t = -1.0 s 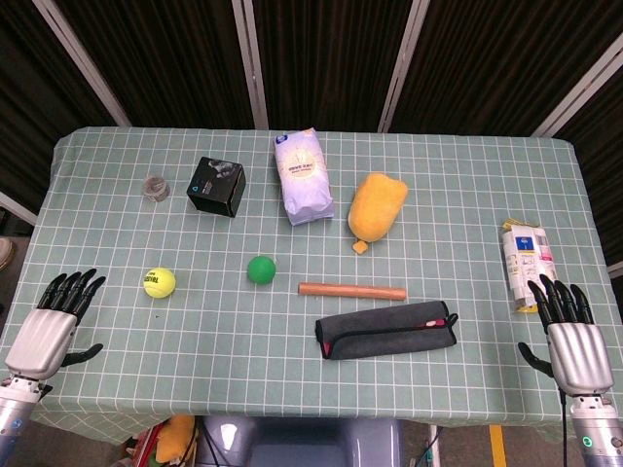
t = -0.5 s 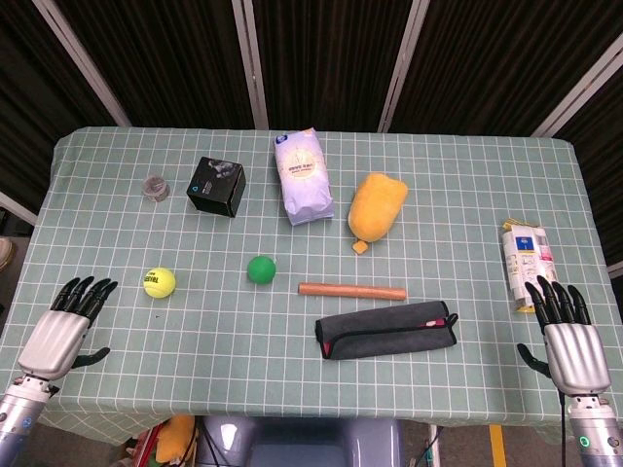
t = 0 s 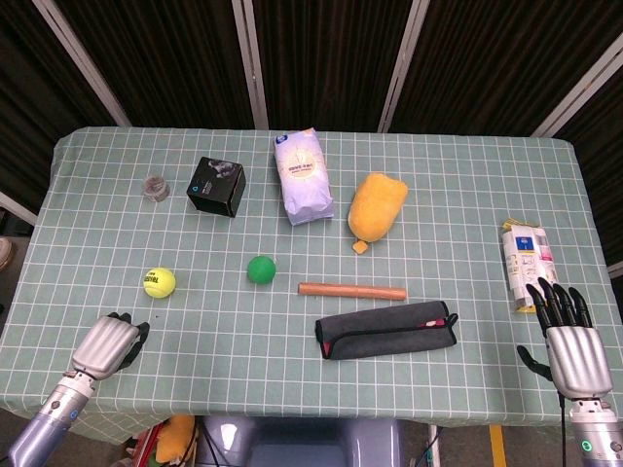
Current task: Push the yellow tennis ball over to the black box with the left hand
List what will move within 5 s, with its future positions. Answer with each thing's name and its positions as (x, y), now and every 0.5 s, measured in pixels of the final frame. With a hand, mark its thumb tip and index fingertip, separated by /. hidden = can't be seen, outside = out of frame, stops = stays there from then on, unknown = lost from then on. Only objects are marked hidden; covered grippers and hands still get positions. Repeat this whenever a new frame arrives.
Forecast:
yellow tennis ball: (160, 282) (160, 282) (160, 282) (167, 268) (184, 240) (189, 233) (199, 219) (210, 216) (220, 210) stops
left hand: (146, 325)/(139, 331) (147, 318)/(140, 322) (150, 304)/(143, 307) (150, 308)/(160, 288) (155, 300)/(168, 276) (160, 284)/(174, 257) (179, 277)/(193, 240) (187, 266)/(200, 225) (202, 253)/(213, 208) (203, 251)/(214, 206) (200, 247)/(208, 202)

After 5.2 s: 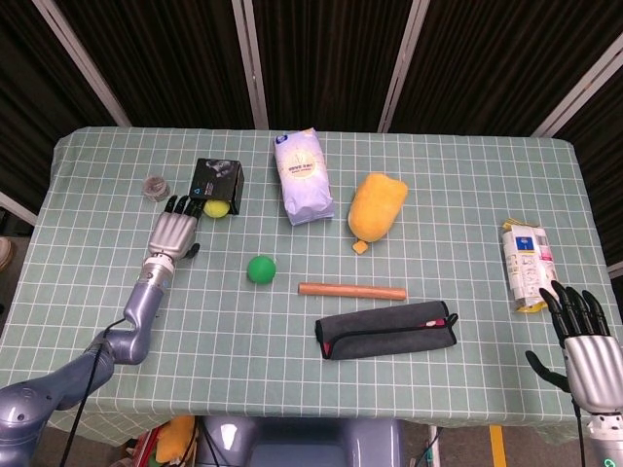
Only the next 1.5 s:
left hand: (198, 245)/(204, 200) (194, 237)/(200, 194) (194, 241)/(202, 193) (174, 279)/(185, 225)

